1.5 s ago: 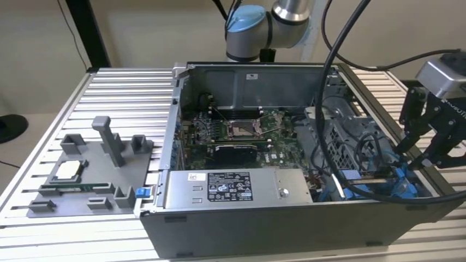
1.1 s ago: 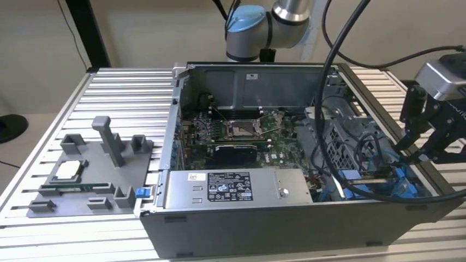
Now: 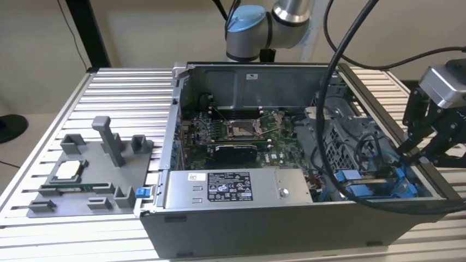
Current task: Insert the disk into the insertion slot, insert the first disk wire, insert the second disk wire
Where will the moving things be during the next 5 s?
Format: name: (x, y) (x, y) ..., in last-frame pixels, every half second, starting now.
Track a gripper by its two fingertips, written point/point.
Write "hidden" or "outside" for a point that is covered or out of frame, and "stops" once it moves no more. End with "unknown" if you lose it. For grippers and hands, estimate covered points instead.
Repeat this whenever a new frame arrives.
gripper: (398, 130)/(431, 175) (399, 131)/(431, 176) (397, 129)/(428, 174) (405, 154)/(405, 154) (405, 154)/(405, 154) (405, 153)/(405, 153) (396, 128)/(426, 174) stops

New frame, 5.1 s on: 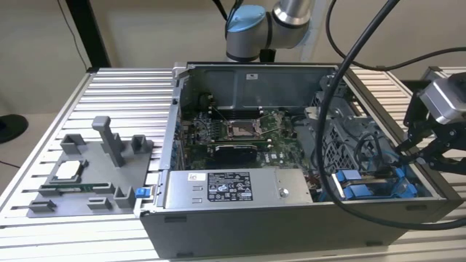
gripper: (399, 129)/(427, 175) (399, 129)/(427, 176) (400, 130)/(428, 177) (400, 130)/(428, 177) (400, 130)/(428, 178) (408, 156)/(408, 156) (408, 157)/(408, 157) (401, 131)/(429, 179) (403, 128)/(431, 176) (404, 133)/(435, 181) (402, 133)/(434, 181)

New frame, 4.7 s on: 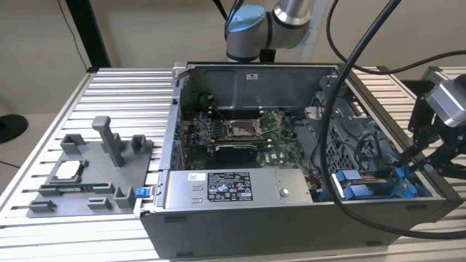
gripper: (404, 134)/(436, 182) (402, 133)/(434, 181) (411, 159)/(411, 159) (411, 159)/(411, 159) (412, 159)/(412, 159) (402, 133)/(434, 181) stops

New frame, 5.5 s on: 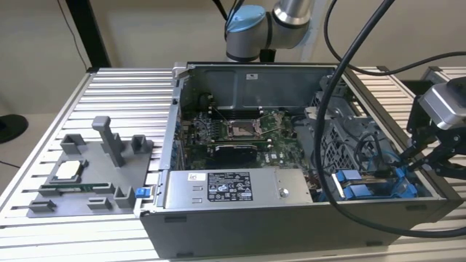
gripper: (403, 135)/(435, 182) (403, 135)/(435, 182) (403, 135)/(435, 182) (403, 135)/(435, 182) (413, 160)/(413, 160) (414, 159)/(414, 159) (414, 156)/(414, 156) (413, 154)/(413, 154) (411, 152)/(411, 152) (409, 151)/(409, 151) (406, 150)/(406, 150)

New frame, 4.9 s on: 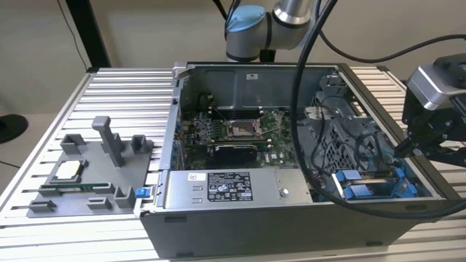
black disk cable: (370, 150) (369, 149) (368, 149) (367, 148) (365, 148) (363, 148) (362, 148) stops
gripper: (406, 150)/(406, 150) (404, 148)/(404, 148) (401, 147)/(401, 147) (399, 146)/(399, 146) (395, 146)/(395, 146) (389, 146)/(389, 146) (388, 147)/(388, 147) (388, 147)/(388, 147) (387, 149)/(387, 149) (386, 150)/(386, 150) (384, 152)/(384, 152)

